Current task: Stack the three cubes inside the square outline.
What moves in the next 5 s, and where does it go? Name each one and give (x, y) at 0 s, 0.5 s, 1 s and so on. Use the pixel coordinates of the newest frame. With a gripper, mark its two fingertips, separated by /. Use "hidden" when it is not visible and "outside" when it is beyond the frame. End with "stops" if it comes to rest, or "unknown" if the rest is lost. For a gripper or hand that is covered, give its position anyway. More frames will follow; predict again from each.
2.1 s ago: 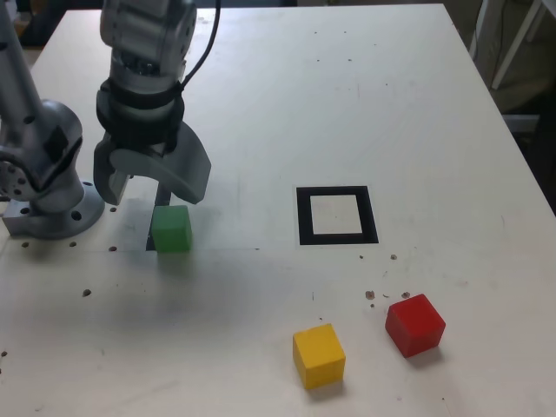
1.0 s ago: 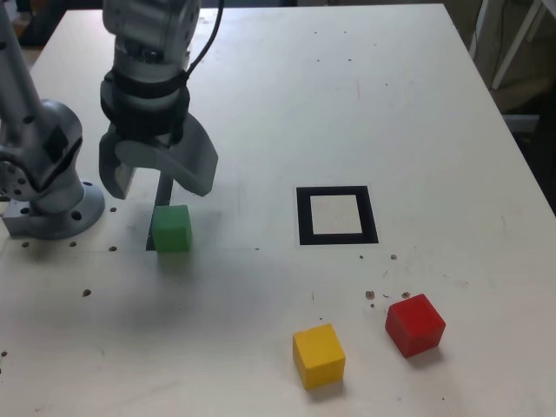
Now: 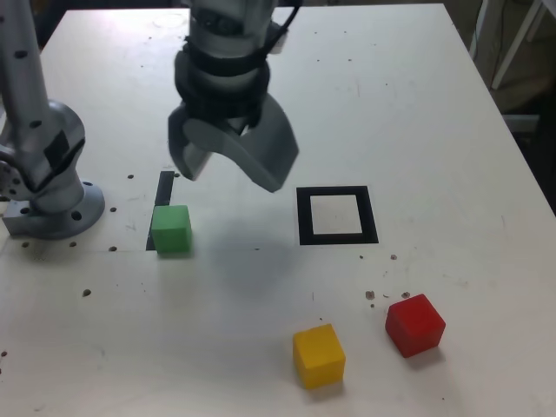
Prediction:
red cube: (415, 325) (415, 325) (415, 325) (415, 325) (415, 325) (415, 325) (415, 325) (412, 322) (406, 317) (378, 262) (324, 188)
gripper: (281, 200)/(206, 166) (329, 223)/(257, 179) (366, 264)/(301, 202) (403, 309)/(344, 234) (427, 350)/(370, 268) (448, 387)/(391, 302) (447, 388)/(398, 314) (417, 347)/(395, 314) (414, 346)/(393, 314) (400, 303)/(378, 274) (334, 194)/(306, 177)

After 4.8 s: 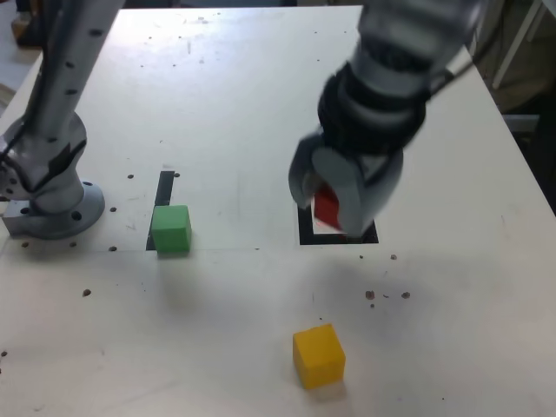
red cube: (334, 206) (309, 162) (317, 179) (325, 191) (333, 198) (337, 203) (337, 203) (337, 203) hidden hidden hidden
gripper: (352, 229)/(326, 209) (326, 179)/(296, 168) (330, 195)/(302, 189) (337, 205)/(310, 199) (357, 212)/(318, 203) (385, 217)/(313, 199) (397, 178)/(319, 159) (408, 232)/(325, 187) (390, 299)/(320, 227) (351, 330)/(295, 247) (337, 392)/(288, 303)

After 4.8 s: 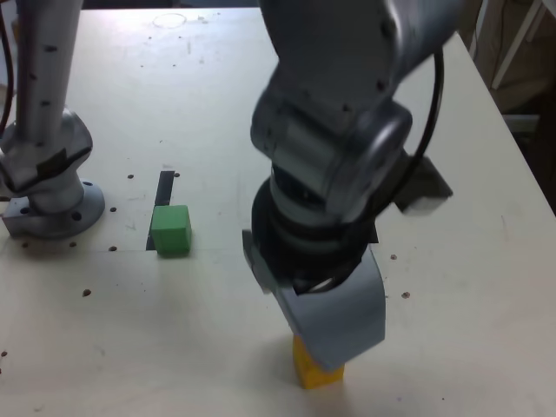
yellow cube: (319, 355) hidden hidden hidden hidden (307, 261) (320, 197) (322, 157) (328, 156) (335, 168) (342, 176)
gripper: (344, 369)/(291, 281) (337, 400)/(289, 312) (335, 400)/(292, 320) (322, 391)/(294, 337) (313, 369)/(299, 342) (316, 311)/(299, 287) (328, 214)/(305, 199) (336, 174)/(311, 165) (334, 176)/(310, 167) (344, 187)/(320, 178) (382, 204)/(324, 184)

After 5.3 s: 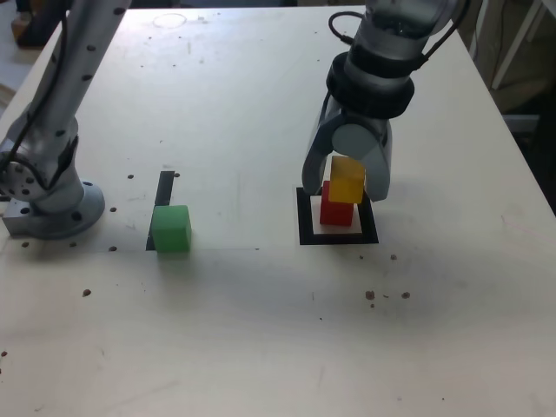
green cube: (171, 229) (171, 229) (171, 229) (171, 229) (171, 229) (172, 230) (173, 230) (174, 231) (168, 208) (202, 148) (248, 143)
gripper: (395, 207)/(321, 182) (381, 185)/(305, 161) (297, 161)/(217, 132) (214, 193)/(134, 167) (207, 232)/(130, 207) (211, 257)/(139, 233) (186, 255)/(142, 242) (178, 251)/(156, 246) (176, 230)/(154, 224) (212, 170)/(189, 162) (303, 149)/(278, 142)

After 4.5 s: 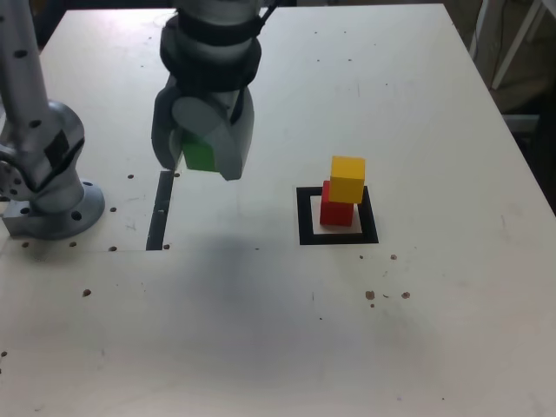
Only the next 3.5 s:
green cube: (202, 148) (248, 143) (295, 138) (341, 133) (345, 145) (347, 152) stops
gripper: (212, 170)/(189, 162) (303, 149)/(278, 142) (340, 143)/(317, 138) (347, 157)/(325, 151) (349, 169)/(327, 163) (402, 185)/(325, 161) (401, 179)/(322, 155) (340, 124)/(254, 104)

